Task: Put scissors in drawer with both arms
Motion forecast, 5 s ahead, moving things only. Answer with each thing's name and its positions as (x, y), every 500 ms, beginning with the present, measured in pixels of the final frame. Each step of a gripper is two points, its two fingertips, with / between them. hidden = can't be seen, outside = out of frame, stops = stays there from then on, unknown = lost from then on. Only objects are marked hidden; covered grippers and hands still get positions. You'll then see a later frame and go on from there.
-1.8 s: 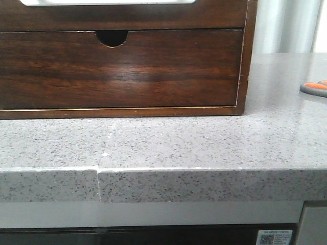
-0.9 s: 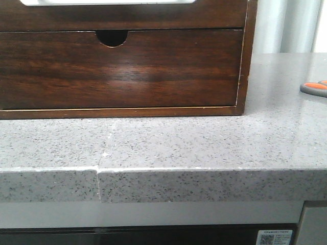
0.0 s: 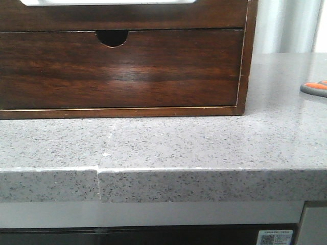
left gripper: outside outside outside outside outside outside outside outside (73, 6)/(67, 0) (71, 3)/(68, 0) (61, 3)/(59, 0)

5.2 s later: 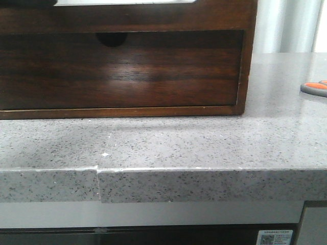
dark wooden drawer with white handle: (124, 16) (129, 17) (133, 19) stops
left gripper: (56, 3)/(54, 0) (42, 5)/(40, 0) (31, 7)/(29, 1) outside outside outside outside outside outside outside outside

